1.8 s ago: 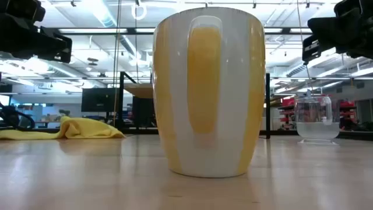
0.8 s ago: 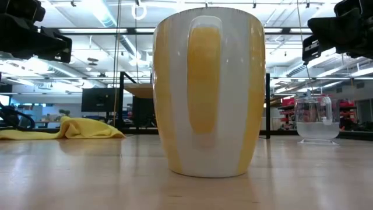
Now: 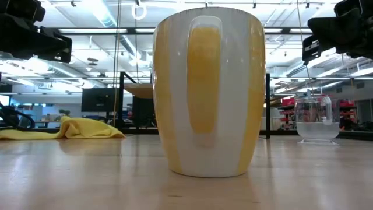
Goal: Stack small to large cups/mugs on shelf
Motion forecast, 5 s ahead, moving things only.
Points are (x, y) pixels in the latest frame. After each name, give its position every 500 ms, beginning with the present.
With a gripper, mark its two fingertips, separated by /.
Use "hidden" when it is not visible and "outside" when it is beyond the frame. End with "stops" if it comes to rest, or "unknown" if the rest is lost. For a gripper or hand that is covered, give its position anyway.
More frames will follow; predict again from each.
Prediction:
robot's left gripper: (65, 46)/(57, 44) (65, 46)/(57, 44) (65, 46)/(56, 44) (65, 46)/(56, 44) (65, 46)/(56, 44) (65, 46)/(56, 44) (67, 35)/(59, 32) (69, 5)/outside outside (84, 14)/(79, 9) (109, 4)/outside
robot's right gripper: (308, 24)/(307, 24) (308, 24)/(307, 25) (308, 24)/(307, 25) (308, 24)/(307, 25) (308, 24)/(307, 25) (308, 24)/(307, 25) (308, 24)/(307, 25) outside outside (285, 6)/(284, 9) (299, 46)/(299, 48)

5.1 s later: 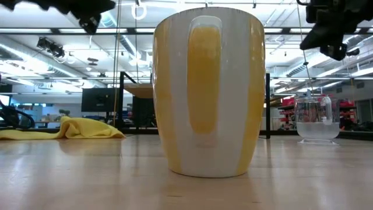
clear glass mug: (318, 120) (318, 120) (318, 120) (313, 120) (302, 120) (288, 120) (282, 120) stops
robot's left gripper: (116, 5)/outside (137, 10)/(133, 3) (137, 21)/(133, 14) (137, 21)/(133, 14) (137, 21)/(133, 14) stops
robot's right gripper: (303, 49)/(303, 51) (330, 79)/(330, 80) (356, 108)/(357, 108) (340, 118)/(340, 118) (320, 118)/(320, 118) (303, 115)/(303, 115) (289, 111)/(289, 111) (298, 102)/(298, 102) (302, 77)/(303, 78) (331, 60)/(330, 62) (328, 108)/(327, 109)

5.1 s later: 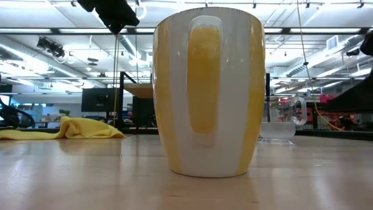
clear glass mug: (280, 120) (280, 120) (280, 120) (279, 119) (278, 119) (277, 119) (275, 119) (271, 119) (267, 119) stops
robot's left gripper: (136, 23)/(133, 17) (130, 40)/(126, 35) (135, 34)/(131, 29) stops
robot's right gripper: (324, 109)/(324, 111) (311, 109)/(311, 110) (309, 108)/(308, 109) (304, 115)/(304, 115) (292, 116)/(293, 116) (301, 113)/(300, 113) (296, 110)/(296, 110) (287, 109)/(287, 109) (275, 110)/(276, 111) (273, 111)/(273, 111) (272, 109)/(272, 109)

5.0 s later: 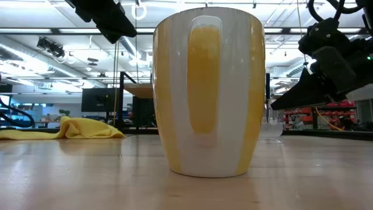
clear glass mug: (265, 119) (265, 119) (264, 118) (263, 117) (263, 108) (262, 87) (261, 66) hidden hidden hidden hidden
robot's right gripper: (272, 109)/(272, 109) (279, 111)/(279, 112) (282, 115)/(283, 116) (271, 116)/(272, 116) (262, 113)/(264, 113) (263, 113)/(263, 113) (259, 83)/(259, 83) (251, 15)/(251, 16) (231, 24)/(231, 24) (221, 54)/(221, 55) (226, 65)/(226, 65)

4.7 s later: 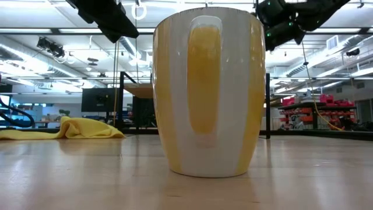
yellow and white striped mug: (209, 92) (209, 92) (209, 92) (209, 92) (209, 92) (209, 92) (209, 92) (209, 92) (209, 92) (209, 92) (200, 94)
robot's right gripper: (221, 62)/(221, 62) (227, 67)/(227, 67) (228, 68)/(228, 69) (234, 67)/(234, 68) (234, 68)/(235, 70) (240, 63)/(241, 66) (254, 33)/(253, 39) (290, 0)/(283, 10) (304, 67)/(298, 72) (312, 75)/(300, 81) (266, 66)/(254, 74)

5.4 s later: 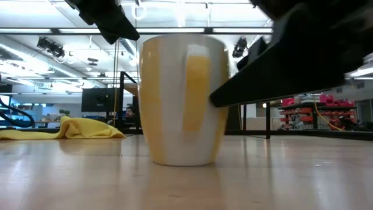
yellow and white striped mug: (184, 99) (162, 105) (149, 108) (143, 108) (138, 109) (133, 110) (129, 111) (128, 112) stops
robot's left gripper: (137, 38)/(136, 36) (136, 39)/(135, 38) (118, 58)/(117, 57) (103, 79)/(103, 78) (91, 96)/(90, 96) (73, 73)/(71, 71) (81, 94)/(78, 93) (90, 103)/(85, 101) (92, 112)/(88, 111) (103, 113)/(99, 112) (108, 105)/(104, 102)
robot's right gripper: (216, 101)/(213, 102) (181, 98)/(181, 99) (166, 92)/(166, 92) (159, 86)/(159, 87) (150, 78)/(151, 79) (145, 79)/(145, 81) (102, 113)/(103, 114) (101, 108)/(102, 108) (103, 112)/(104, 113) (106, 118)/(107, 118) (112, 126)/(114, 126)

